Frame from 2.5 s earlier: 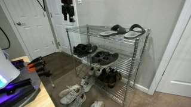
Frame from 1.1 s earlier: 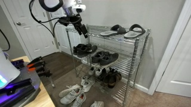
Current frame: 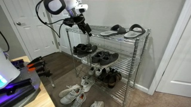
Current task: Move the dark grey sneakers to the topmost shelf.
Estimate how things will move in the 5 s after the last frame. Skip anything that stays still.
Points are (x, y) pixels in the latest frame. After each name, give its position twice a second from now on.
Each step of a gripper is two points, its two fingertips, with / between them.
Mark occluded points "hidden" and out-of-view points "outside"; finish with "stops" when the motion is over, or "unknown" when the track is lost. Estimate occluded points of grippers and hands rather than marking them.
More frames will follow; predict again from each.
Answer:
dark grey sneaker: (100, 57) (100, 57) (100, 57) (100, 57) (100, 57) (100, 57) (100, 57) (100, 58) (100, 58) (101, 60) (100, 61)
gripper: (90, 36)/(85, 34) (95, 40)/(90, 38) (102, 50)/(96, 48) (105, 55)/(98, 53) (104, 55)/(96, 54) (102, 57)/(94, 56) (102, 56)/(95, 55) (104, 58)/(96, 57) (103, 62)/(96, 61) (101, 63)/(98, 63) (100, 65)/(98, 65)

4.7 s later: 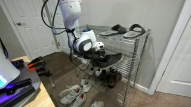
dark grey sneaker: (110, 61) (108, 63) (108, 59) (108, 55) (108, 52) (109, 39) (109, 28) (101, 13) (95, 4) (96, 9) (97, 18)
dark grey sneaker: (101, 61) (98, 62) (96, 59) (94, 56) (92, 53) (92, 44) (92, 36) (86, 26) (82, 17) (84, 16) (88, 19)
gripper: (100, 64)/(99, 64) (98, 66)/(96, 65) (93, 68)/(92, 68) (90, 65)/(88, 65) (93, 53)/(91, 54) (92, 39)/(90, 40) (91, 31)/(89, 32) (80, 15)/(79, 18) (78, 9)/(77, 11) (84, 15)/(83, 16) (87, 21)/(85, 22)

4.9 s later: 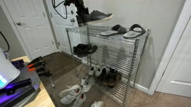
dark grey sneaker: (97, 18) (97, 19) (98, 19) (100, 24) (104, 26) (106, 26) (107, 26) (108, 26) stops
dark grey sneaker: (88, 19) (88, 20) (89, 19) (93, 23) (98, 25) (100, 25) (100, 25) stops
gripper: (87, 21)/(85, 21) (87, 22)/(85, 22) (88, 21)/(86, 21) (90, 23)/(89, 23) (101, 30)/(97, 29) (105, 29)/(99, 28) (105, 29)/(99, 28) (107, 28)/(101, 28) (107, 28)/(101, 28) (107, 28)/(100, 28) (104, 24)/(97, 25)

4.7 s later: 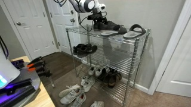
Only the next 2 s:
gripper: (106, 27)/(99, 27) (102, 24)/(96, 25) (97, 19)/(91, 21) (93, 17)/(87, 17) (91, 21)/(85, 21)

